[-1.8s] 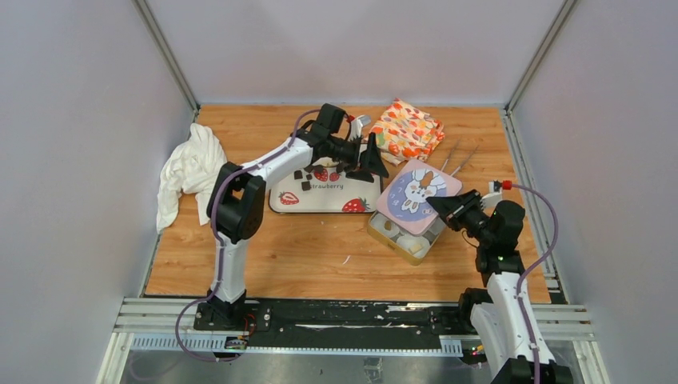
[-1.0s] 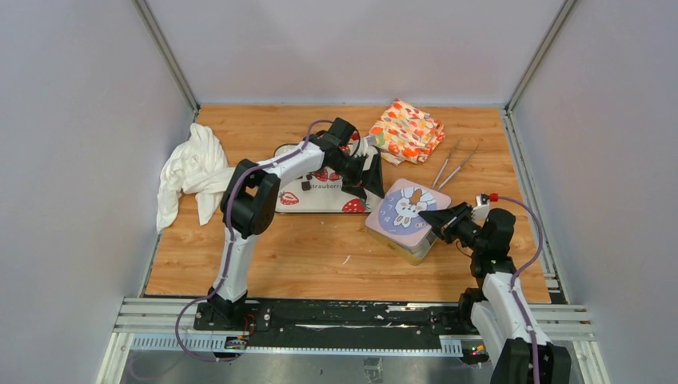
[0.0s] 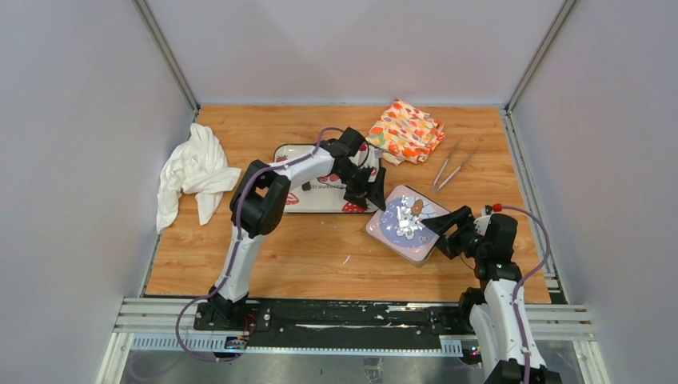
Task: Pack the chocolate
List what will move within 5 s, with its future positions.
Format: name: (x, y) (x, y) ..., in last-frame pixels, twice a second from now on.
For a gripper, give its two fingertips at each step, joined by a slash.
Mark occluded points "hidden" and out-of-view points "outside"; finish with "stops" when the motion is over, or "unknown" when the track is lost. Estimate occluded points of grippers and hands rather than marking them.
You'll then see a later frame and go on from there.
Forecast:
robot's left gripper: (367, 209)/(385, 209) (368, 208)/(386, 209) (373, 208)/(391, 209) (373, 209)/(391, 210) (374, 209)/(392, 210) (373, 205)/(391, 207) (371, 201)/(391, 205) (355, 191)/(377, 197) (337, 218)/(353, 234) (355, 208)/(363, 231) (366, 204)/(372, 227)
robot's right gripper: (423, 221)/(430, 236) (431, 218)/(444, 233) (442, 215)/(457, 224) (381, 247)/(387, 244) (380, 255)/(382, 253) (383, 250)/(385, 249) (383, 222)/(395, 215) (445, 208)/(459, 215) (443, 211)/(456, 218) (449, 208)/(462, 216) (452, 204)/(463, 213)

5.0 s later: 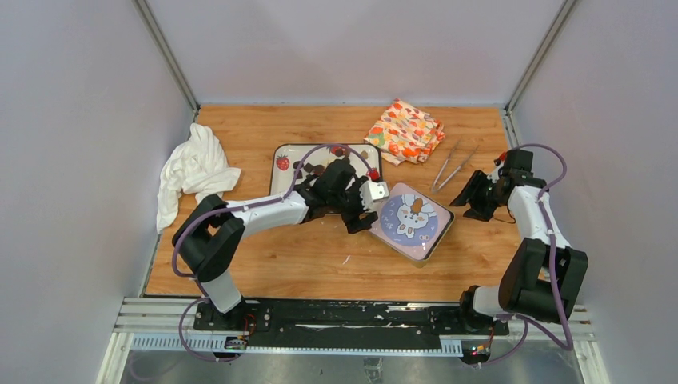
robot's left gripper: (366, 204)/(372, 227) (363, 211)/(366, 236) (367, 213)/(371, 236) (372, 213)/(375, 235) (376, 217)/(379, 238) stops

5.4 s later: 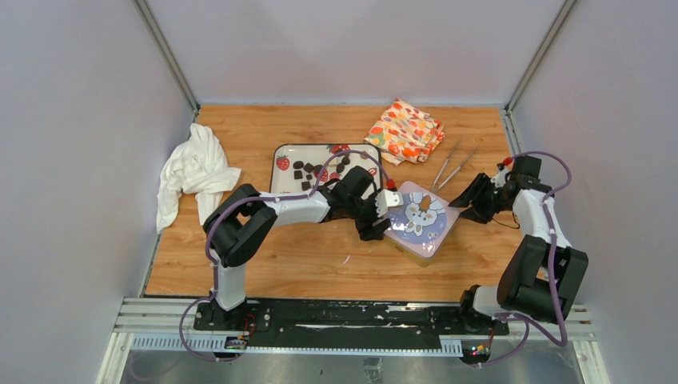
robot's right gripper: (450, 204)/(459, 214) (452, 211)/(462, 221) (453, 215)/(464, 224) (455, 218)/(466, 227) (458, 218)/(464, 223) (461, 216)/(464, 218) (462, 215)/(469, 221) (462, 215)/(471, 222) (457, 213)/(468, 222) (460, 214)/(466, 219) (466, 216)/(466, 216)

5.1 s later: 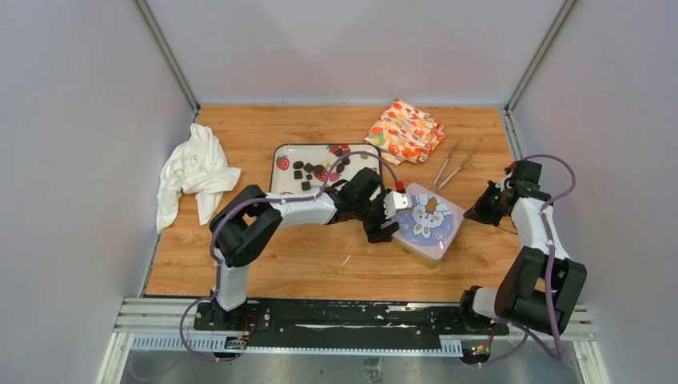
robot's left gripper: (388, 219)/(392, 241) (389, 218)/(392, 241) (387, 214)/(391, 241) (386, 211)/(391, 238) (384, 210)/(387, 238) (378, 197)/(383, 228) (372, 151)/(397, 168) (379, 187)/(402, 200) (384, 201)/(405, 211) (390, 201)/(411, 211) (390, 201)/(414, 208)
robot's right gripper: (467, 215)/(467, 215) (469, 217)/(469, 217) (467, 219)/(475, 225) (468, 217)/(477, 224) (468, 217)/(477, 224) (467, 214)/(480, 223) (464, 211)/(476, 220) (460, 209)/(472, 218) (460, 213)/(473, 223) (457, 217)/(471, 227) (457, 218)/(470, 229)

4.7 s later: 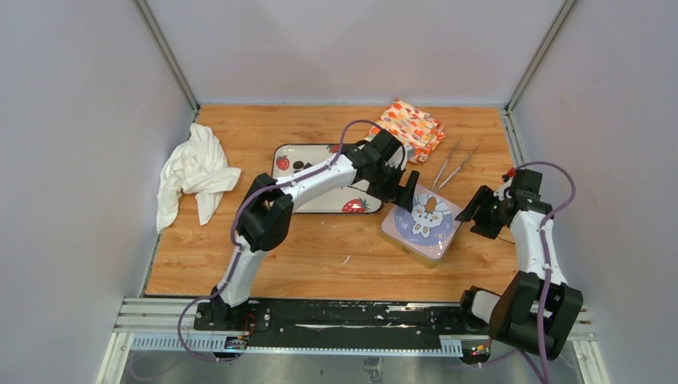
robot's left gripper: (389, 202)/(412, 210) (387, 208)/(410, 216) (388, 216)/(411, 223) (390, 215)/(413, 222) (382, 205)/(407, 214) (390, 209)/(412, 217) (391, 207)/(414, 217) (391, 213)/(414, 221) (390, 210)/(414, 220) (390, 210)/(412, 218) (397, 209)/(414, 216)
robot's right gripper: (457, 218)/(471, 228) (453, 217)/(466, 228) (447, 219)/(460, 232) stops

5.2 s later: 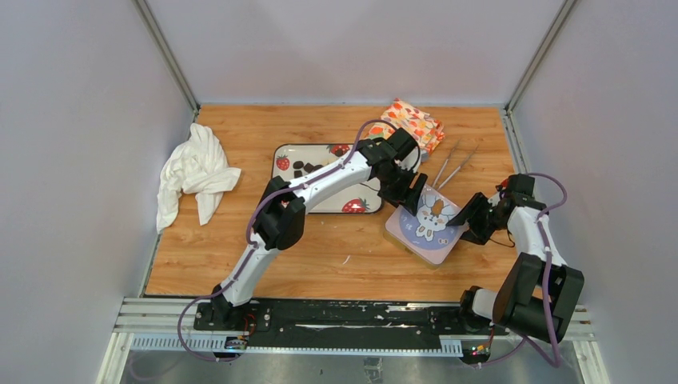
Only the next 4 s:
robot's left gripper: (399, 207)/(416, 214) (398, 207)/(417, 215) (391, 205)/(411, 215) (388, 205)/(408, 216) (388, 206)/(408, 217) (389, 206)/(408, 217) (388, 205)/(408, 216) (363, 179)/(388, 189) (335, 174)/(362, 181)
robot's right gripper: (448, 224)/(459, 235) (449, 224)/(460, 235) (450, 220)/(461, 232) (449, 218)/(461, 231) (461, 210)/(475, 222) (461, 208)/(461, 208) (456, 187)/(456, 187) (419, 187)/(419, 187) (418, 164)/(424, 166)

